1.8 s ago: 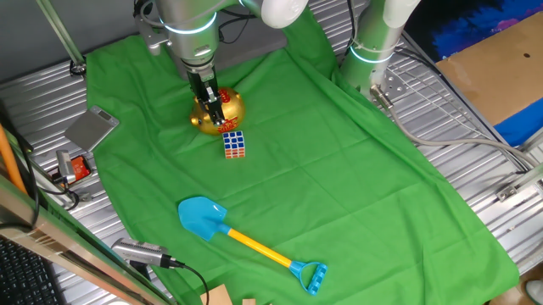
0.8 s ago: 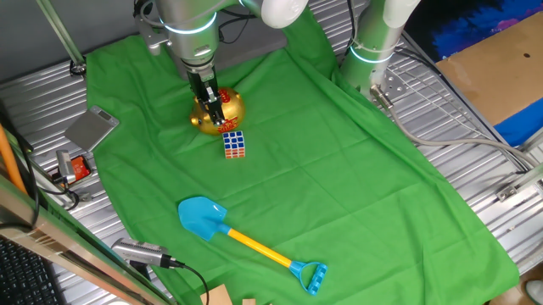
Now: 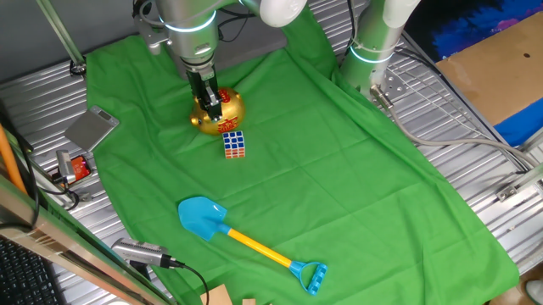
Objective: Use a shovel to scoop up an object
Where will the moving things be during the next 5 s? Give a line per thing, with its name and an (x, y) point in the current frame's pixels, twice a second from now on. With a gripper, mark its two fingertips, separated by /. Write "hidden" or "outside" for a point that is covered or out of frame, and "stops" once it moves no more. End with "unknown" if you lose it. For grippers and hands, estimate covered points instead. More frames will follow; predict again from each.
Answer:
gripper: (215, 121)/(204, 102) (211, 115)/(208, 110) (210, 112)/(210, 112) (210, 112)/(210, 112) (210, 112)/(210, 112) (210, 112)/(210, 112) (210, 112)/(210, 112) (210, 111)/(210, 111) (209, 112)/(209, 112) (198, 118)/(198, 118) (184, 131)/(184, 131)

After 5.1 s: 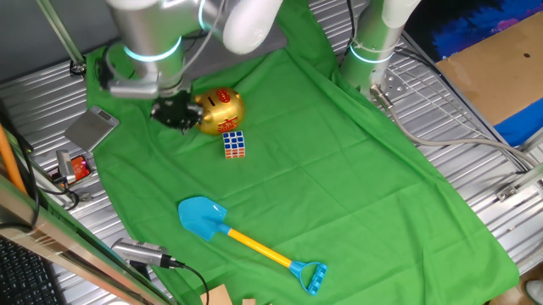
gripper: (184, 131)/(184, 131) (184, 137)/(184, 137) (184, 138)/(184, 138) (184, 138)/(184, 138) (187, 142)/(187, 142) (198, 157)/(198, 157) (215, 172)/(215, 172) (222, 173)/(222, 173) (222, 173)/(222, 173) (227, 183)/(226, 183) (239, 198)/(232, 200)

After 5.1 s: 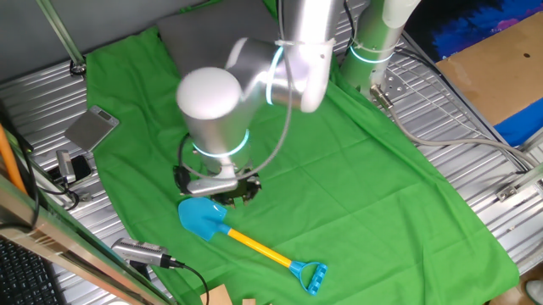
gripper: (242, 202)/(235, 204) (249, 210)/(242, 211) (254, 214)/(246, 216) (254, 214)/(247, 216) (254, 214)/(246, 216) (255, 213)/(246, 217) (260, 218)/(246, 226) (261, 219)/(247, 226) (260, 220)/(247, 228) (259, 220)/(246, 228) (255, 223)/(242, 231)

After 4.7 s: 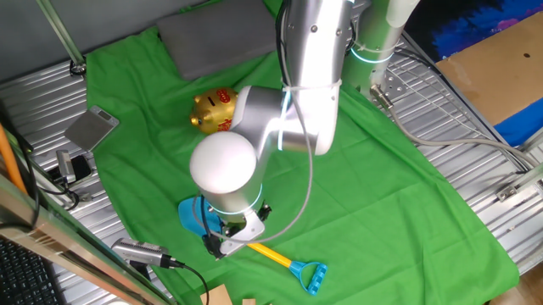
gripper: (256, 223)/(243, 231) (254, 223)/(241, 231) (251, 223)/(237, 230) (248, 226)/(235, 233) (247, 229)/(234, 236) (248, 231)/(234, 237) (248, 232)/(235, 239) (248, 236)/(234, 242) stops

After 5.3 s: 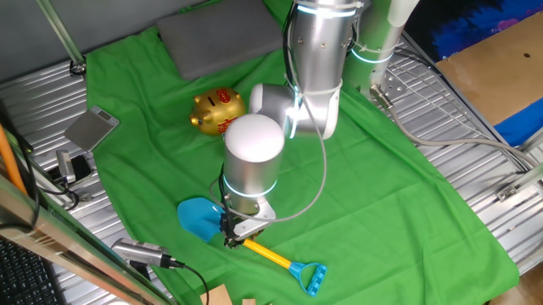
blue and yellow toy shovel: (249, 243) (249, 244) (249, 244) (249, 244) (249, 244) (249, 244) (251, 243) (254, 241) (259, 236) (264, 231) (269, 226)
gripper: (250, 238)/(237, 245) (250, 237)/(237, 244) (250, 237)/(237, 244) (250, 237)/(237, 245) (255, 237)/(242, 244) (257, 239)/(245, 247) (257, 242)/(247, 248) (256, 242)/(251, 245) (262, 235)/(257, 237) (268, 229)/(263, 232) (273, 226)/(268, 229)

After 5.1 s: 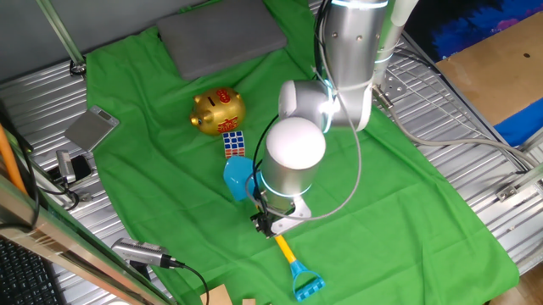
gripper: (273, 226)/(268, 228) (274, 226)/(269, 228) (275, 228)/(270, 230) (280, 225)/(265, 233) (288, 224)/(268, 233) (291, 226)/(271, 235) (293, 230)/(273, 239) (288, 233)/(278, 237) (285, 234)/(280, 236) stops

